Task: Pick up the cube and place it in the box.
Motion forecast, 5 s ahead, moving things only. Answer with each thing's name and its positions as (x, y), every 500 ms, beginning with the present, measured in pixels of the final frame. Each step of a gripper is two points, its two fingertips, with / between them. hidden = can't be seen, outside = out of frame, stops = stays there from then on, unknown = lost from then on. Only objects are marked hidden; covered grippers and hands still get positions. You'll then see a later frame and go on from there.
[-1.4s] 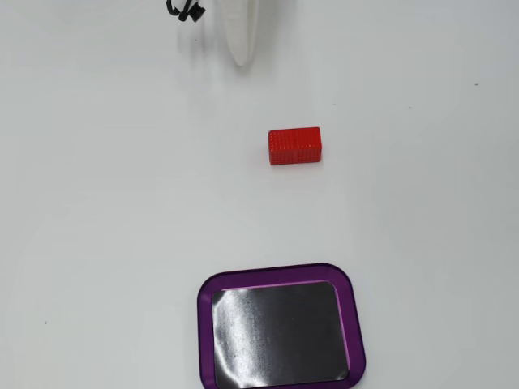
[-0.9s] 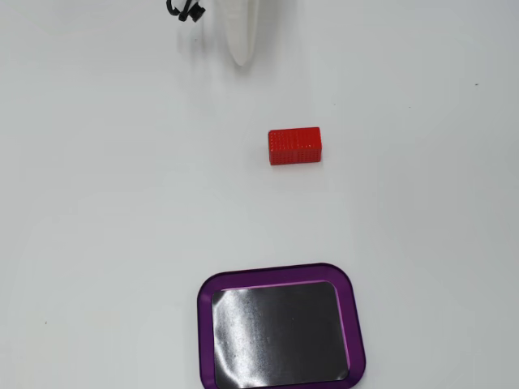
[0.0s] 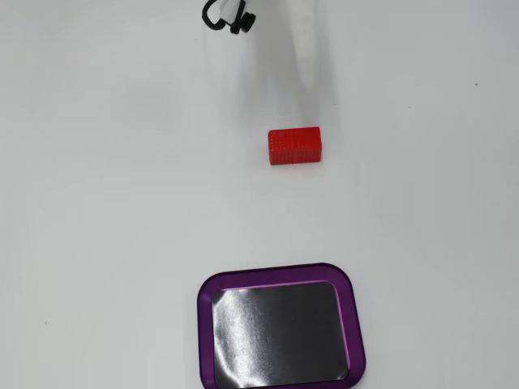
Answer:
red studded block: (295, 146) (295, 146) (295, 146) (301, 137) (310, 131) (310, 157) (291, 281) (288, 304) (269, 333) (250, 362) (247, 368)
white robot gripper: (309, 87)/(307, 81) (310, 185)/(308, 126) (279, 177)/(284, 122) (276, 160)/(280, 122) (280, 149)/(284, 118) (266, 170)/(272, 144) (251, 294)/(260, 256) (256, 280)/(265, 240) (249, 174)/(255, 151) (242, 68)/(246, 62) (240, 24)/(248, 34)

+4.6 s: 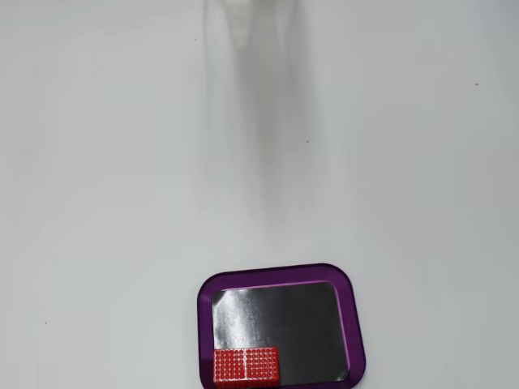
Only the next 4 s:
white robot gripper: (240, 47)/(244, 45) (240, 19)/(249, 32) (242, 61)/(254, 60) (248, 73)/(255, 65) (251, 66)/(255, 62) stops

